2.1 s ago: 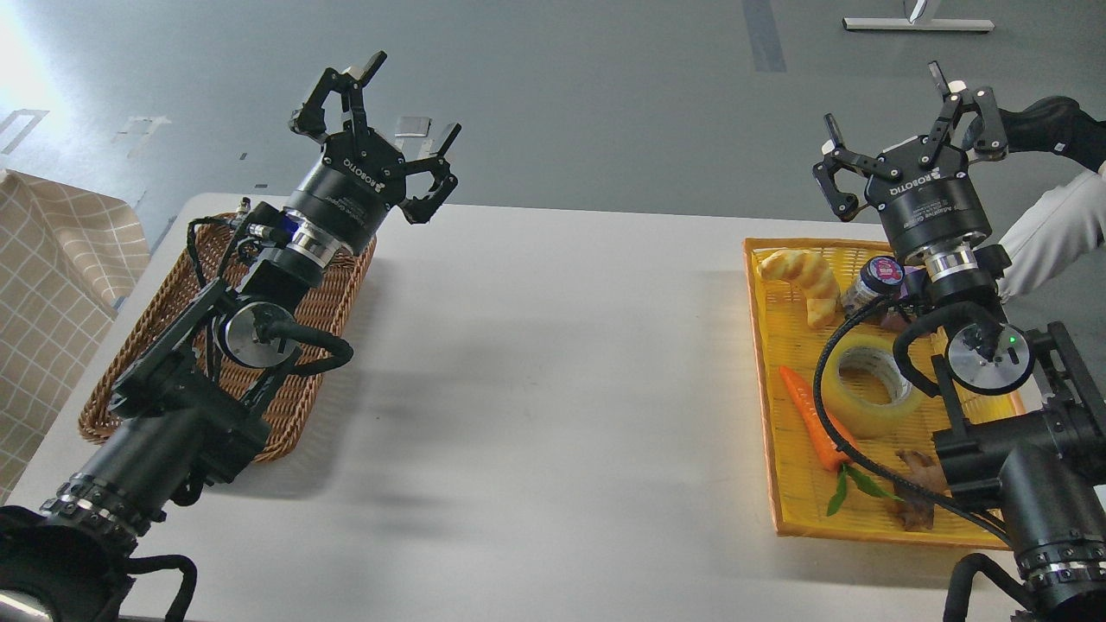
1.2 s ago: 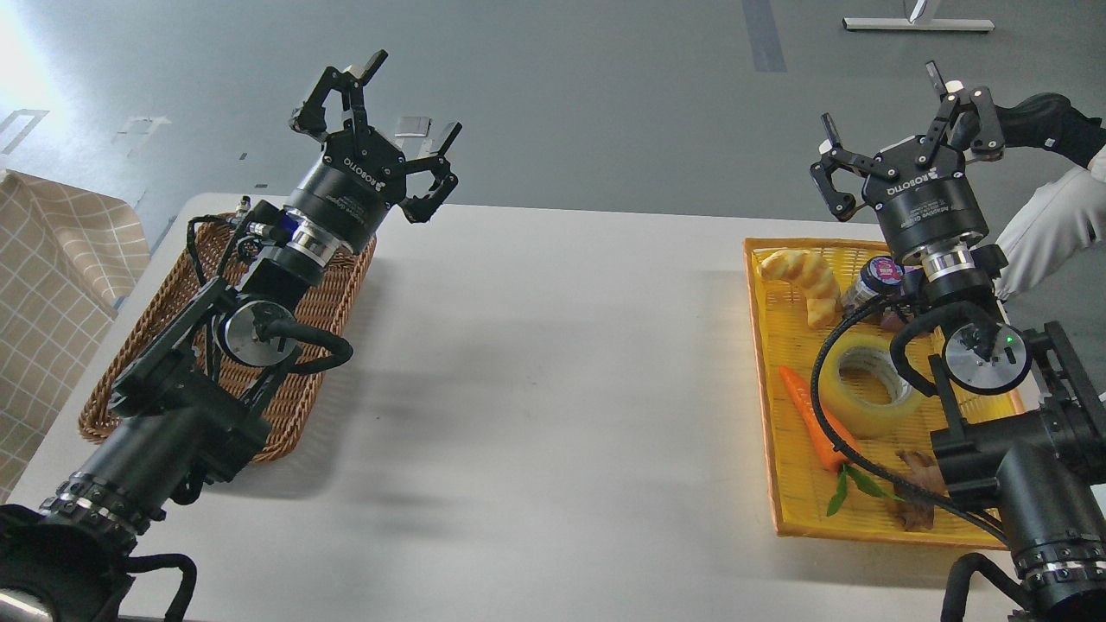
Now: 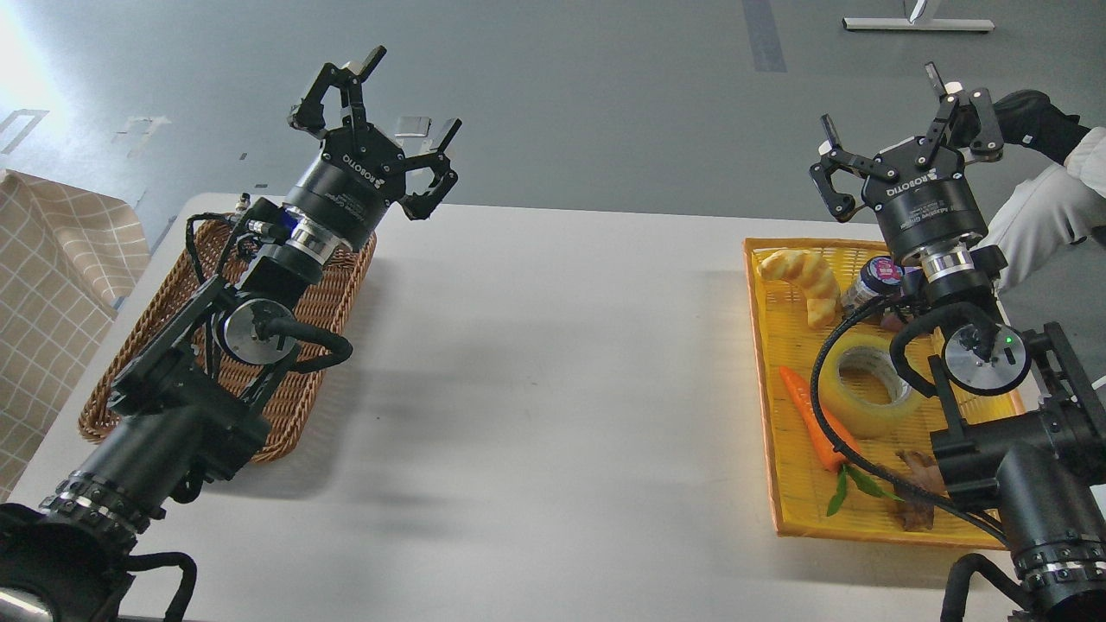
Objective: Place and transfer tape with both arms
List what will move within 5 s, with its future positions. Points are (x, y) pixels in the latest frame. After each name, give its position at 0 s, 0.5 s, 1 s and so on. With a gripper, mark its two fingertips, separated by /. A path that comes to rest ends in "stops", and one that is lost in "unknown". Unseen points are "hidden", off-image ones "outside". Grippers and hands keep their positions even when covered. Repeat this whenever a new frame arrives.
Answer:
robot's right gripper: (931, 66)/(834, 112) (932, 66)/(834, 112) (932, 66)/(834, 112) (932, 61)/(834, 108) (935, 60)/(837, 107) (964, 38)/(869, 100) (897, 32)/(859, 109) (909, 103)/(923, 159) (971, 158)/(1025, 187) (942, 277)/(1021, 275) (891, 355)/(965, 342)

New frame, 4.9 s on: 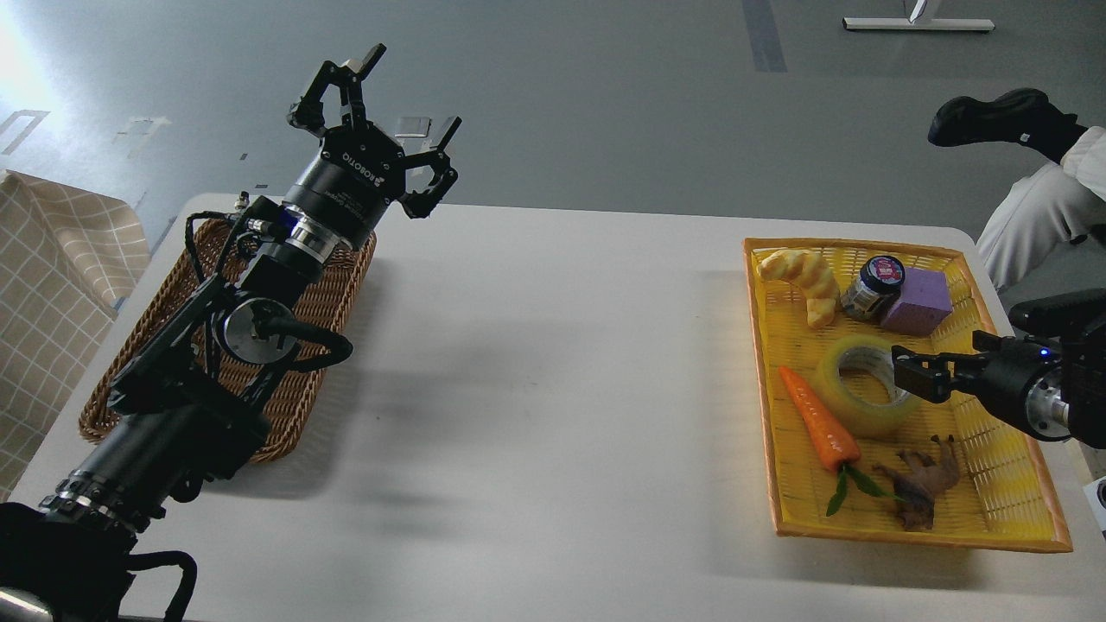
yellow tape roll: (869, 382) (869, 382) (869, 382) (868, 382) (862, 365) (835, 259) (710, 226) (601, 289) (569, 326) (561, 357) (560, 361)
robot's right gripper: (894, 349)/(968, 337) (871, 365)/(936, 357) (871, 376)/(919, 371) (890, 375)/(904, 373) (894, 349)/(894, 349) (878, 244)/(878, 244) (740, 205)/(740, 205) (625, 267)/(625, 267) (590, 307)/(590, 307) (583, 336)/(583, 336) (581, 340)/(581, 340)

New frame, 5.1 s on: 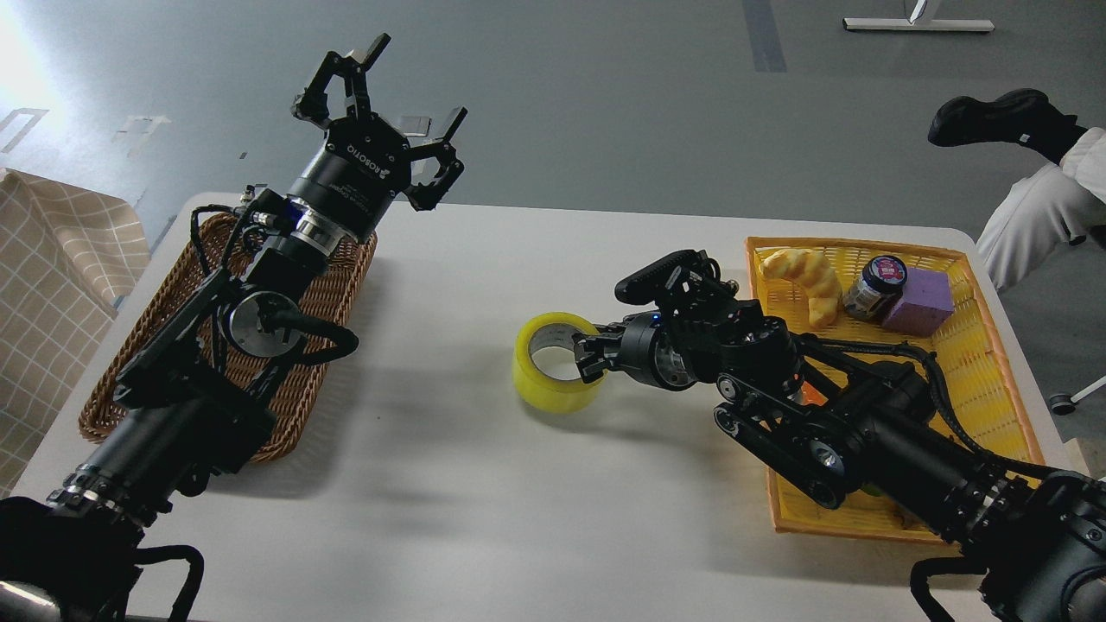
robot's left gripper: (383, 40)/(455, 106) (383, 41)/(455, 106) (382, 38)/(454, 104) (375, 31)/(449, 96) (382, 28)/(454, 95) (380, 31)/(451, 99) (416, 22)/(459, 100) (446, 39)/(456, 108) (493, 89)/(477, 138) (546, 209)/(497, 203) (540, 279)/(485, 255)
robot's right gripper: (580, 341)/(583, 340) (574, 355)/(600, 341) (557, 359)/(612, 329) (588, 291)/(647, 270) (729, 159)/(759, 196) (1023, 30)/(920, 103) (1033, 99)/(919, 135) (1041, 108)/(926, 135) (1005, 121)/(898, 153) (1002, 131)/(896, 162) (998, 138)/(894, 169)

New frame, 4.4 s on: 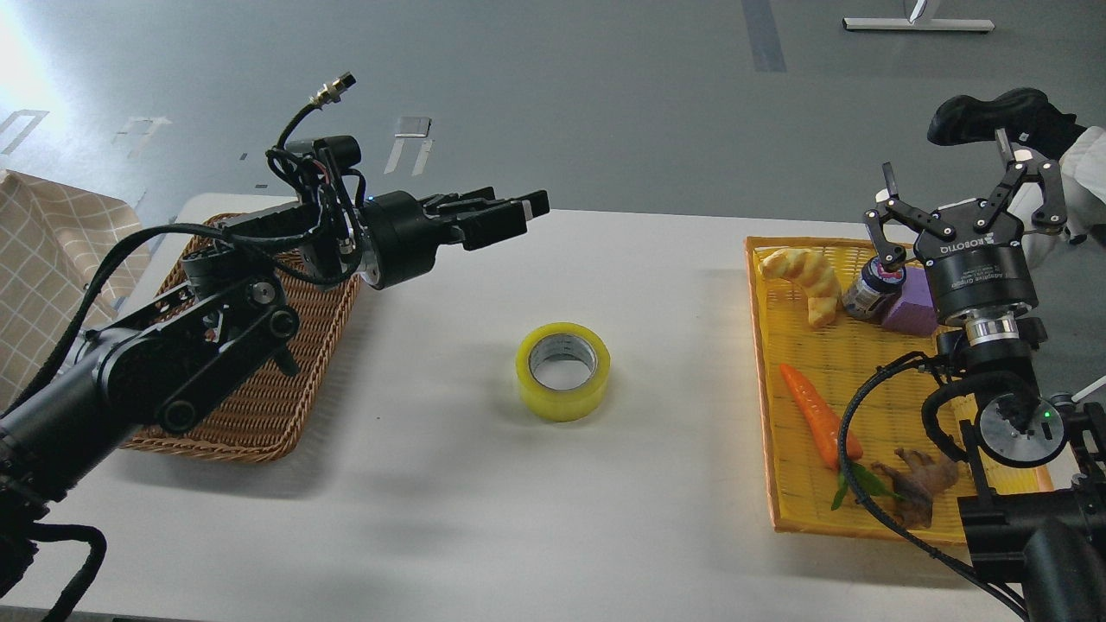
yellow tape roll: (563, 370) (563, 370) (563, 370) (563, 370) (563, 370) (563, 370) (564, 376) (570, 286) (425, 234) (309, 248) (255, 288)
robot's left gripper: (542, 192)/(495, 192) (536, 269)/(481, 247) (552, 333)/(502, 298) (542, 346)/(492, 310) (558, 350)/(509, 316) (548, 347)/(513, 325) (545, 355)/(545, 355) (552, 253)/(552, 253) (400, 203)/(400, 203) (285, 224)/(285, 224) (232, 267)/(232, 267)
robot's right gripper: (1003, 131)/(897, 162) (999, 137)/(894, 168) (989, 141)/(886, 173) (985, 149)/(884, 180) stops

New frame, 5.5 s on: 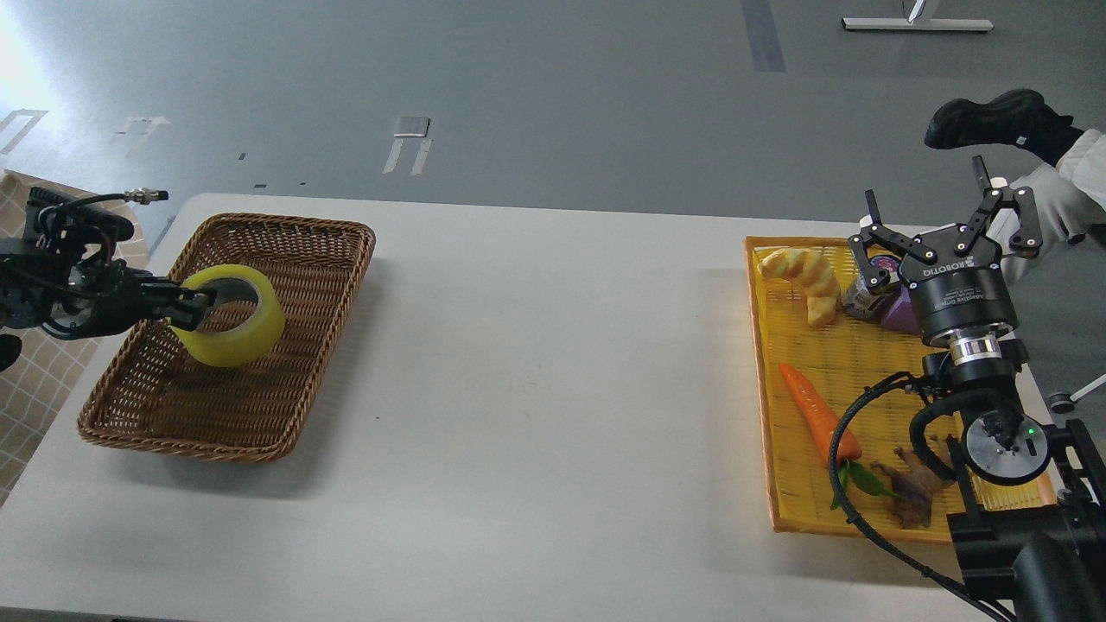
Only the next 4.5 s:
yellow tape roll: (228, 316) (225, 335) stops
robot's left gripper: (202, 299)/(202, 299) (200, 314)/(200, 314) (196, 314)/(196, 314) (218, 320)/(174, 309) (235, 296)/(174, 294) (211, 28)/(164, 60) outside outside outside/(458, 73) outside/(469, 71)
robot's right gripper: (979, 160)/(879, 189) (979, 165)/(880, 194) (980, 166)/(880, 194) (981, 163)/(881, 192) (982, 162)/(882, 191) (983, 159)/(882, 188) (1021, 80)/(909, 119) outside/(853, 57) outside/(858, 51) (925, 2)/(835, 70)

